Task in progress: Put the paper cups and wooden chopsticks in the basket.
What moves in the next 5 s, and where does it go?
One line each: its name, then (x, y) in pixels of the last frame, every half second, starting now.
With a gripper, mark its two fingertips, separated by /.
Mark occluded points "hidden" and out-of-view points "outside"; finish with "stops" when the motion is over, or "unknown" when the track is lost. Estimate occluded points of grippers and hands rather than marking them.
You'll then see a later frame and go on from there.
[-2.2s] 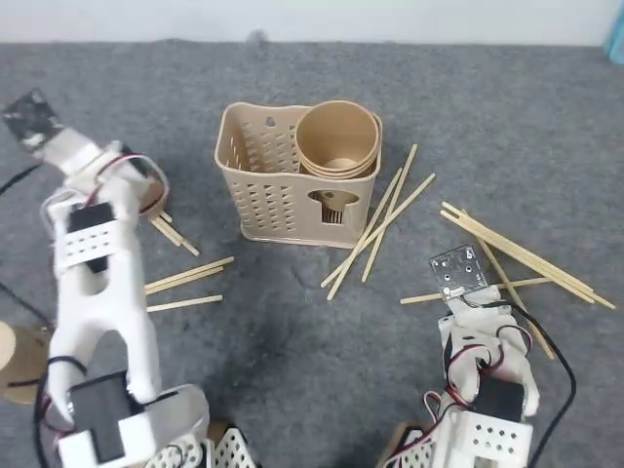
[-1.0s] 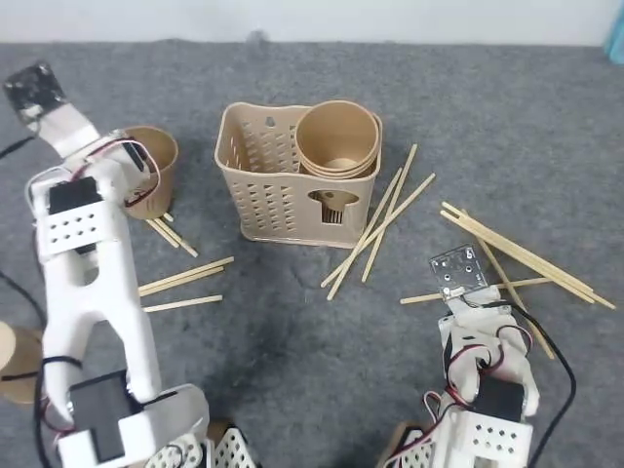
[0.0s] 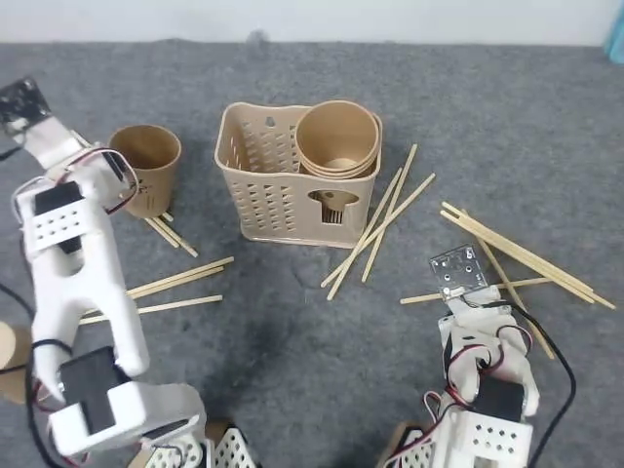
brown paper cup: (145, 171) (147, 173) (148, 176) (149, 178) (120, 112) (195, 90) (340, 97) (315, 96) (333, 125) (335, 144) (336, 145)
left gripper: (96, 183)/(113, 166) (104, 185)/(120, 170) (112, 187)/(126, 175) (121, 189)/(133, 179) (81, 133)/(91, 126) (148, 106)/(159, 101) (289, 97)/(299, 94) (267, 96)/(276, 92) (281, 116)/(296, 111) (262, 108)/(295, 100) (295, 129)/(316, 125)

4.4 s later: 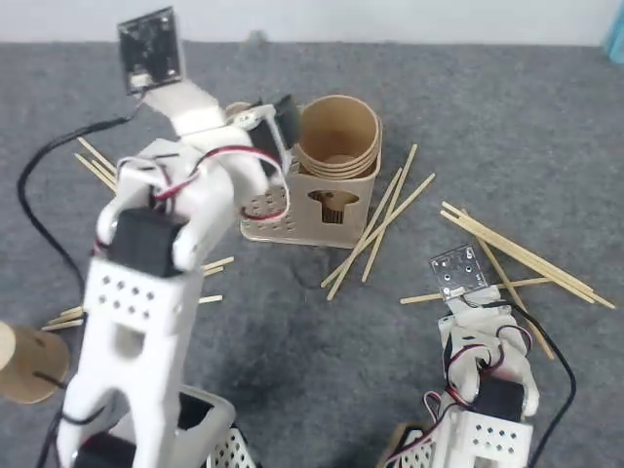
left gripper: (255, 103)/(291, 95) (289, 125)/(312, 120) (322, 146)/(333, 145) (219, 192)/(228, 190) (82, 245)/(92, 240) (3, 289)/(15, 280) (12, 318)/(27, 303) (21, 324)/(42, 303) (8, 332)/(25, 309) (0, 341)/(14, 317) (0, 348)/(14, 326)

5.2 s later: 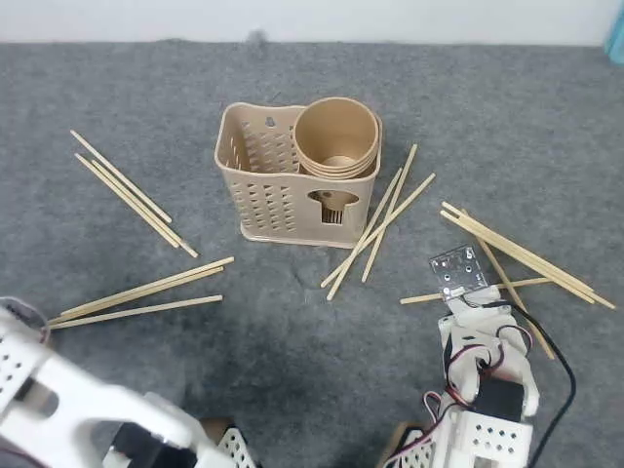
brown paper cup: hidden hidden hidden (9, 369) (8, 367) (7, 365) (21, 329) (39, 285) (39, 285) (39, 285) (41, 273)
left gripper: (0, 351)/(14, 330) (0, 346)/(12, 327) (0, 327)/(4, 310) outside outside (0, 361)/(2, 305) (0, 314)/(21, 261) (0, 255)/(45, 205) (0, 323)/(14, 300) (2, 348)/(12, 333) (16, 301)/(28, 291)

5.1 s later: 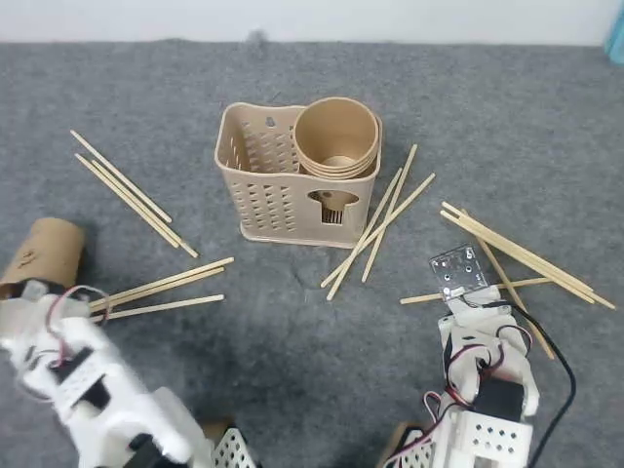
brown paper cup: (41, 270) (56, 265) (57, 267) (58, 267) (58, 267) (64, 262) hidden hidden hidden hidden hidden
left gripper: (19, 289)/(31, 280) (21, 222)/(26, 215) (4, 245)/(4, 238) (36, 275)/(43, 268) (50, 298)/(61, 289) (63, 280)/(78, 269) (46, 246)/(61, 233) (18, 216)/(32, 202) (2, 205)/(7, 194) outside outside

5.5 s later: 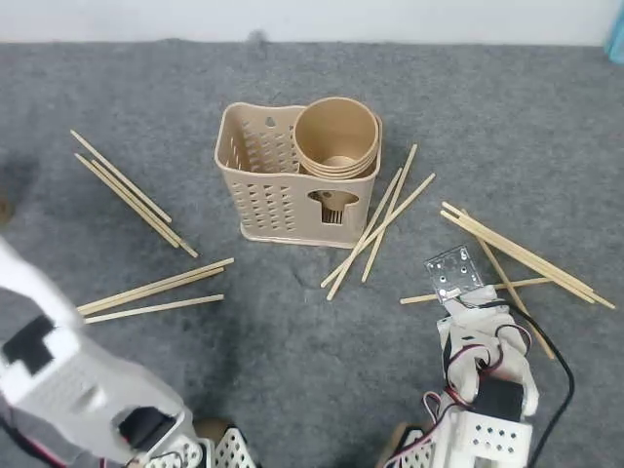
brown paper cup: (0, 208) (0, 208) (0, 206) hidden hidden hidden (104, 107) (266, 85) (314, 88) (315, 102) (317, 107)
left gripper: outside (0, 180)/(4, 159) (0, 188)/(2, 175) outside outside outside (124, 98)/(141, 90) (274, 82)/(291, 78) (333, 82)/(346, 82) (339, 99)/(353, 105) (330, 95)/(348, 104)

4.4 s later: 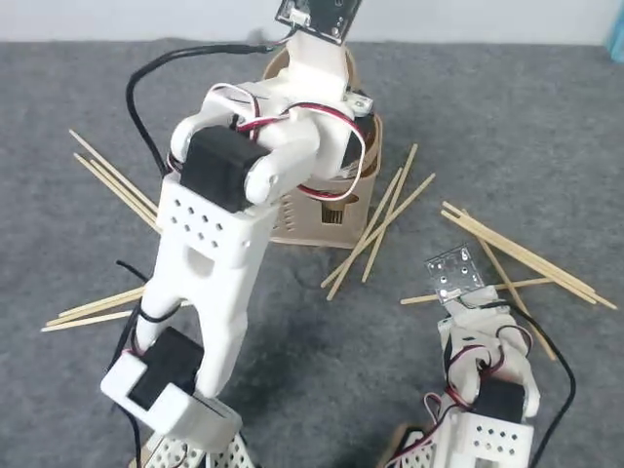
brown paper cup: (316, 102) (314, 102) (327, 123) (337, 139) stops
left gripper: (341, 99)/(353, 103) (331, 99)/(351, 109) (322, 77)/(336, 83) (311, 63)/(320, 66) (307, 99)/(316, 102) (316, 118)/(324, 121) (334, 127)/(342, 129) (277, 144)/(285, 145) (107, 174)/(116, 173) (127, 217)/(136, 216) (142, 253)/(151, 252)

